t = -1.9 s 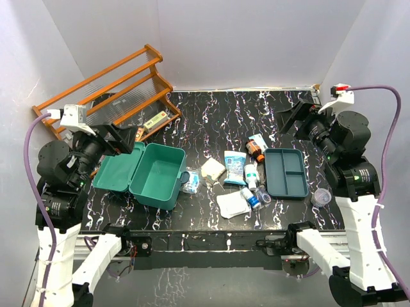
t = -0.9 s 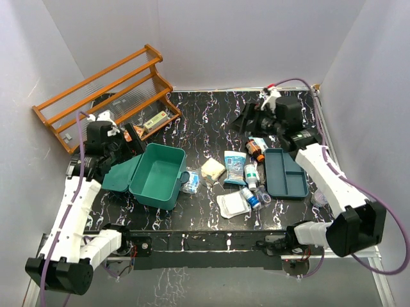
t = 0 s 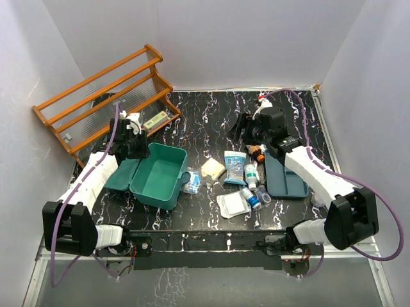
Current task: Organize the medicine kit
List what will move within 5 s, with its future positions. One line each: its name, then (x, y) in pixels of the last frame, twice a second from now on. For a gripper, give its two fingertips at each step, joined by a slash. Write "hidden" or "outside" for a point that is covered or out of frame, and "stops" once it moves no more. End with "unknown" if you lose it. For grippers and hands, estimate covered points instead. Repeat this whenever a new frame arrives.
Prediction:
green medicine box with hinged lid: (143, 175) (147, 173) (149, 173) (149, 173) (149, 173) (149, 171) (148, 168) stops
white bottle with green label: (251, 177) (251, 177) (248, 172) (244, 164) (239, 156) (215, 141) (203, 140) (200, 141) (198, 138) (205, 143) (209, 150)
robot's left gripper: (143, 153)/(149, 153) (152, 144)/(156, 145) (151, 140)/(159, 141) (143, 130)/(158, 131) (145, 132)/(161, 133) (167, 137)/(180, 136) (188, 140)/(204, 143) (199, 141)/(207, 142) (197, 139)/(205, 141) (203, 146)/(209, 145) (207, 150)/(212, 149)
robot's right gripper: (228, 134)/(242, 136) (245, 152)/(258, 154) (246, 169)/(259, 170) (246, 170)/(255, 171) (239, 150)/(248, 152) (216, 129)/(219, 136) (205, 131)/(206, 140) (203, 134)/(205, 146) (220, 129)/(230, 141) (216, 155)/(225, 137) (208, 162)/(213, 144)

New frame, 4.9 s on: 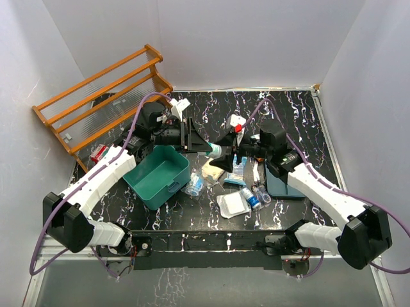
white bottle with green label: (209, 150) (208, 149) (203, 145) (198, 139) (193, 139) (172, 152) (165, 166) (168, 171) (168, 171) hidden hidden
small clear bag of blue items: (195, 184) (195, 184) (195, 184) (195, 184) (195, 184) (195, 184) (194, 185) (202, 187) (210, 191) stops
robot's left gripper: (207, 150)/(212, 149) (206, 151)/(212, 148) (200, 143)/(208, 140) (197, 142)/(204, 139) (194, 143)/(199, 141) (165, 153)/(173, 150) (162, 167)/(171, 163) (166, 174)/(174, 170) (169, 175)/(176, 171) (174, 177)/(181, 172) (179, 175)/(188, 168)
robot's right gripper: (209, 161)/(214, 143) (206, 158)/(209, 148) (199, 154)/(203, 147) (196, 151)/(201, 146) (193, 153)/(204, 144) (197, 168)/(204, 166) (195, 184)/(203, 183) (208, 189)/(211, 188) (213, 186)/(220, 184) (208, 164)/(218, 163) (215, 159)/(227, 159)

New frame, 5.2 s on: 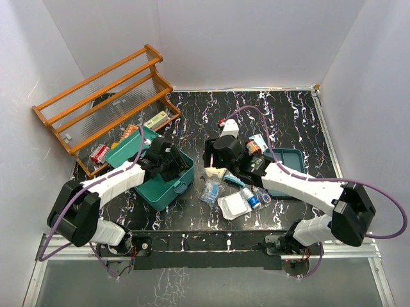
brown bottle with orange cap: (255, 150) (255, 150) (255, 150) hidden hidden hidden (255, 150) (255, 150) (251, 143) (239, 123) (225, 117)
robot's left gripper: (178, 175)/(189, 167) (164, 167)/(176, 160) (163, 160)/(177, 155) (172, 160)/(183, 158) (171, 165)/(186, 162) (173, 161)/(187, 160) (167, 135)/(190, 134) (166, 117)/(189, 118) (172, 119)/(194, 121) (176, 115)/(197, 117) (189, 104)/(209, 113)
robot's right gripper: (204, 156)/(219, 154) (185, 163)/(198, 158) (194, 160)/(203, 158) (198, 158)/(205, 156) (199, 153)/(210, 150) (207, 149)/(217, 147) (242, 134)/(259, 135) (248, 147)/(261, 144) (246, 147)/(255, 145) (236, 125)/(244, 126) (226, 104)/(227, 113)

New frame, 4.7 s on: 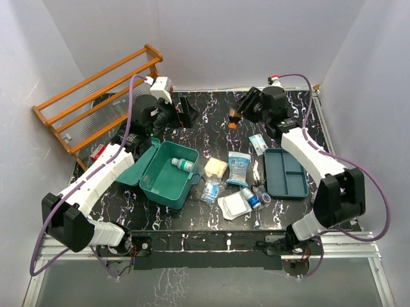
brown bottle with orange cap: (234, 116) (220, 117) (213, 117) (210, 118) (203, 116) (204, 120) (205, 125) (204, 127) (201, 126) (192, 132) (183, 135)
robot's left gripper: (179, 111)/(200, 113) (196, 108)/(215, 121) (204, 110)/(221, 118) (210, 112)/(220, 116) (197, 115)/(206, 117) (201, 115)/(209, 115) (206, 124)/(213, 122) (205, 126)/(211, 123) (197, 129)/(207, 123) (192, 132)/(199, 127) (188, 133)/(194, 129)
robot's right gripper: (233, 106)/(240, 110) (221, 110)/(221, 120) (215, 109)/(214, 119) (214, 107)/(213, 122) (225, 104)/(230, 120) (215, 123)/(229, 112) (204, 135)/(211, 121) (204, 136)/(210, 124) (200, 135)/(205, 125) (188, 142)/(194, 135) (186, 143)/(194, 135)

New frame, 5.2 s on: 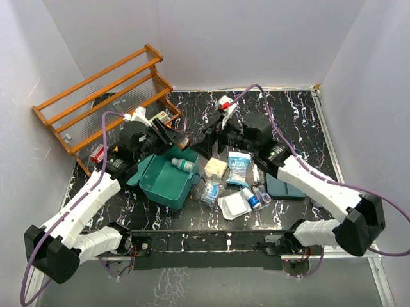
brown bottle with orange cap: (179, 139) (170, 158) (179, 169) (179, 171) stops
robot's left gripper: (177, 140)/(184, 135) (169, 160)/(176, 153) (178, 171)/(185, 164) (179, 175)/(185, 167) (180, 179)/(188, 168) (179, 178)/(188, 166) (170, 163)/(182, 151) (181, 147)/(198, 145) (185, 132)/(202, 132) (185, 120)/(203, 121) (183, 117)/(201, 117)
robot's right gripper: (190, 145)/(202, 130) (201, 136)/(219, 129) (210, 142)/(228, 139) (211, 141)/(229, 139) (211, 140)/(229, 139) (215, 138)/(234, 137) (225, 135)/(244, 139) (232, 150)/(247, 153) (242, 168)/(250, 170) (241, 172)/(250, 173) (243, 170)/(246, 170)

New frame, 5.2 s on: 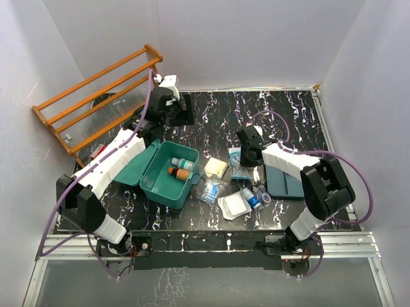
blue and white pouch: (240, 164) (229, 127) (185, 137) (166, 161) (164, 172) (165, 178) (165, 183) (165, 184) stops
robot's left gripper: (176, 115)/(195, 114) (160, 113)/(179, 109) (140, 87)/(162, 83) (115, 83)/(139, 76) (119, 90)/(143, 82) (123, 91)/(146, 84) (121, 90)/(145, 84) (118, 88)/(143, 82) (119, 82)/(144, 77) stops
robot's right gripper: (245, 165)/(246, 165) (234, 129)/(235, 129) (192, 135)/(193, 134) (169, 162)/(169, 161) (173, 172)/(173, 171) (172, 176)/(172, 175) (172, 183)/(172, 182) (173, 184)/(174, 182) (170, 181)/(175, 172) (162, 177)/(166, 170) (165, 182)/(168, 177)

